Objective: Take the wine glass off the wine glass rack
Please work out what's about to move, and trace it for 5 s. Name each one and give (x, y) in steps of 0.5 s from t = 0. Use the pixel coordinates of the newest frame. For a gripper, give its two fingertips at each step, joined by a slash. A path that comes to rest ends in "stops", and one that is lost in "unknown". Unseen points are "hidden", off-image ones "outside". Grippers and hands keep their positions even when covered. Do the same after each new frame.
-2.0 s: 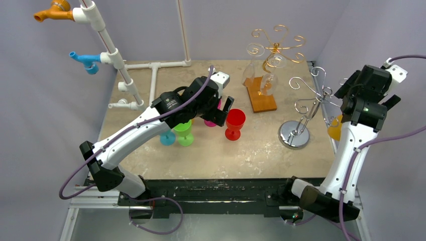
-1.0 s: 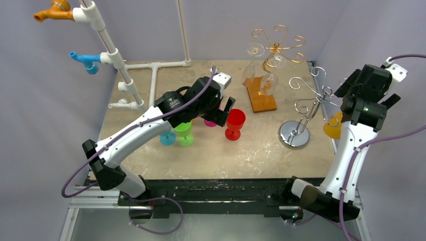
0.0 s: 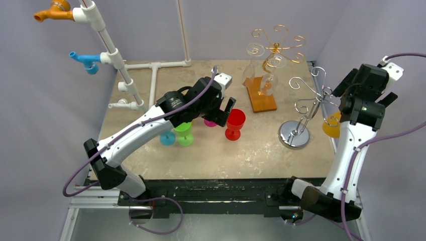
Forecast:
yellow-orange plastic wine glass: (338, 119) (338, 119) (338, 119) (340, 118) (343, 118) (343, 118) (339, 116) (337, 111) (341, 104) (350, 98) (357, 85)
robot's left gripper: (207, 107)/(227, 118) (208, 107)/(227, 118) (208, 107)/(227, 117) (208, 107)/(228, 117) (208, 107)/(228, 117) (209, 107)/(228, 118) (209, 107)/(229, 117) (209, 107)/(229, 117) (210, 105)/(230, 115) (213, 102)/(232, 113) (213, 99)/(232, 110)
robot's right gripper: (346, 93)/(368, 109) (344, 94)/(366, 109) (346, 94)/(366, 108) (349, 93)/(368, 106) (352, 93)/(371, 108) (354, 94)/(374, 109) (346, 91)/(366, 105) (344, 86)/(363, 99) (350, 81)/(369, 94) (360, 73)/(380, 88) (368, 60)/(387, 75)

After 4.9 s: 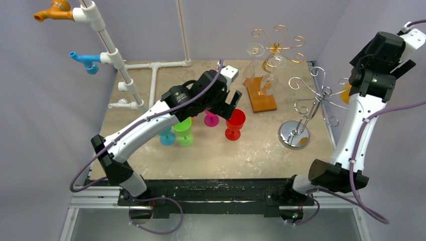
yellow-orange plastic wine glass: (357, 87) (357, 73) (355, 56) (354, 35) (320, 24) (277, 29) (262, 36) (256, 41) (257, 48) (258, 57) (236, 87)
robot's left gripper: (213, 99)/(232, 110) (213, 98)/(232, 109) (215, 95)/(234, 106) (222, 76)/(244, 86) (229, 58)/(249, 63) (230, 40)/(242, 42) (232, 37)/(234, 36) (235, 43)/(234, 40) (242, 47)/(242, 46) (248, 58)/(248, 58) (228, 86)/(228, 86)
robot's right gripper: (367, 61)/(386, 76) (367, 48)/(385, 63) (370, 31)/(388, 47) (376, 14)/(395, 32) (347, 3)/(361, 15) (302, 12)/(307, 22) (292, 15)/(293, 23) (286, 20)/(286, 28) (284, 26)/(283, 33) (280, 41)/(284, 51) (284, 57)/(295, 67)

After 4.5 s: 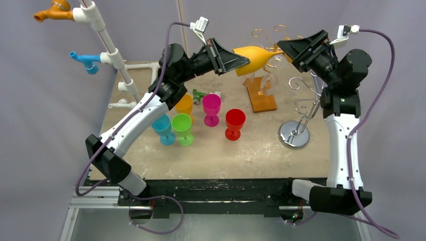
yellow-orange plastic wine glass: (258, 58) (235, 90) (212, 121) (203, 137) (206, 137) (208, 136) (211, 135) stops
robot's left gripper: (248, 59)/(248, 59) (227, 88)/(227, 88) (214, 134)/(214, 135) (208, 140)/(208, 140) (213, 141)/(213, 141) (212, 138)/(213, 139) (210, 135)/(215, 139) (210, 130)/(219, 137) (209, 121)/(225, 133) (209, 108)/(228, 121) (209, 102)/(228, 115)
robot's right gripper: (280, 42)/(284, 52) (284, 58)/(296, 67) (262, 65)/(278, 71) (263, 78)/(280, 83) (261, 93)/(278, 96) (256, 88)/(275, 90) (245, 83)/(265, 85) (254, 68)/(274, 73) (263, 55)/(285, 61) (266, 53)/(290, 57) (267, 56)/(291, 59)

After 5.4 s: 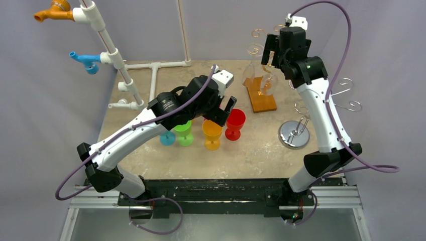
clear wine glass: (270, 79) (269, 79) (269, 78) (269, 77) (269, 76) (267, 76) (265, 74) (267, 70) (272, 69) (275, 73) (278, 77)
robot's right gripper: (268, 56)/(292, 60) (267, 58)/(288, 61) (268, 59)/(286, 61) (270, 59)/(288, 62) (270, 59)/(288, 60) (267, 57)/(285, 58) (264, 55)/(281, 56) (267, 50)/(285, 52) (272, 49)/(291, 52) (277, 53)/(295, 57) (282, 56)/(300, 61)

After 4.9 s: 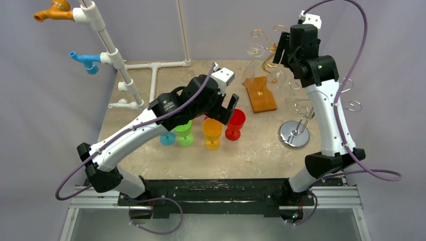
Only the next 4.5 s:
clear wine glass: (278, 76) (273, 81) (262, 82) (250, 78) (245, 73) (243, 73) (241, 73) (234, 72) stops
robot's left gripper: (213, 101)/(233, 112) (223, 102)/(241, 108) (229, 102)/(240, 102) (226, 94)/(230, 92) (226, 88)/(226, 87) (222, 89)/(222, 88) (224, 88)/(223, 87) (221, 84)/(220, 83) (219, 82)/(219, 82) (218, 80)/(217, 80)
robot's right gripper: (281, 55)/(300, 59) (279, 62)/(297, 65) (269, 64)/(287, 68) (262, 55)/(278, 60) (257, 52)/(272, 58) (258, 51)/(272, 57) (255, 51)/(269, 56) (250, 44)/(263, 50) (249, 45)/(260, 51) (249, 49)/(264, 55)

